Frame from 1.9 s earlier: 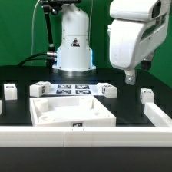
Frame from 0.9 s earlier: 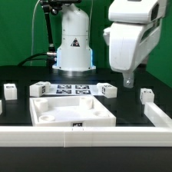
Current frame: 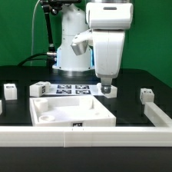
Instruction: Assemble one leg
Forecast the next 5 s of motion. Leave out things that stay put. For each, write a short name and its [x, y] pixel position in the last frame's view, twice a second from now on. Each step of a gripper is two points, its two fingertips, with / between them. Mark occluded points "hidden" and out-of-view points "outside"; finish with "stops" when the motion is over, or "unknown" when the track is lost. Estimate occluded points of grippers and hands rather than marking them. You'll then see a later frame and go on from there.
white square tabletop: [71, 113] [71, 113] [71, 113] [71, 113] [71, 113] [71, 113] [67, 112] [66, 112] [98, 113] [117, 116] [119, 116]
gripper: [106, 91]/[105, 80] [86, 95]/[82, 85] [83, 96]/[80, 85] [70, 100]/[68, 90] [72, 108]/[68, 98] [70, 107]/[68, 101] [69, 104]/[69, 103] [70, 104]/[70, 103] [98, 105]/[98, 104] [119, 108]/[118, 107] [120, 110]/[118, 106]

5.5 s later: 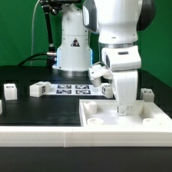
gripper: [122, 113]/[117, 103] [126, 103]/[122, 94] [129, 94]/[126, 85] [126, 94]/[135, 87] [127, 94]/[146, 88] [130, 92]/[155, 89] [138, 92]/[163, 91] [137, 92]/[163, 90] [138, 93]/[162, 93] [137, 95]/[161, 94] [139, 98]/[159, 98]

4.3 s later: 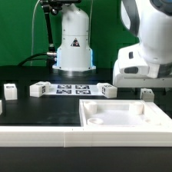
white table leg: [147, 96] [147, 96] [148, 96] [148, 90] [147, 80] [145, 70] [144, 63] [144, 67] [144, 71] [147, 74] [150, 80]
gripper: [138, 94]/[162, 94] [137, 98]/[161, 98] [144, 98]/[154, 98] [144, 97]/[154, 97] [147, 73]/[159, 73] [148, 79]/[160, 77] [137, 60]/[150, 58] [136, 68]/[149, 66] [138, 63]/[151, 61] [135, 66]/[148, 64] [144, 65]/[157, 65]

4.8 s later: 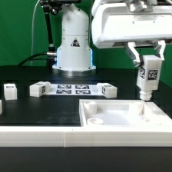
white table leg: [149, 76] [151, 84] [152, 92] [154, 101] [152, 105] stops
gripper: [142, 65]/[155, 64] [143, 67]/[156, 66] [148, 81]/[161, 79] [147, 90]/[160, 89] [145, 95]/[158, 93] [137, 96]/[165, 93] [136, 93]/[166, 90] [139, 91]/[168, 87] [142, 96]/[170, 89] [138, 94]/[167, 86] [139, 96]/[169, 90]

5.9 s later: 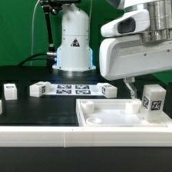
gripper: [140, 98]/[170, 92] [142, 99]/[162, 95] [144, 98]/[158, 96] [143, 98]/[159, 96] [147, 97]/[161, 98] [136, 98]/[164, 98] [137, 100]/[170, 98] [143, 101]/[169, 96] [145, 101]/[165, 96] [149, 100]/[160, 97] [146, 100]/[161, 99]

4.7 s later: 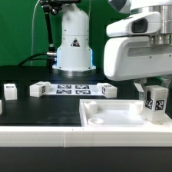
white table leg: [156, 106] [154, 106] [152, 106] [153, 106] stops
gripper: [148, 100]/[160, 98] [145, 100]/[161, 99] [147, 99]/[161, 100] [140, 99]/[170, 100] [141, 98]/outside [144, 99]/outside [147, 99]/[168, 96] [151, 98]/[162, 97] [147, 98]/[163, 98] [147, 97]/[161, 99] [149, 97]/[160, 99]

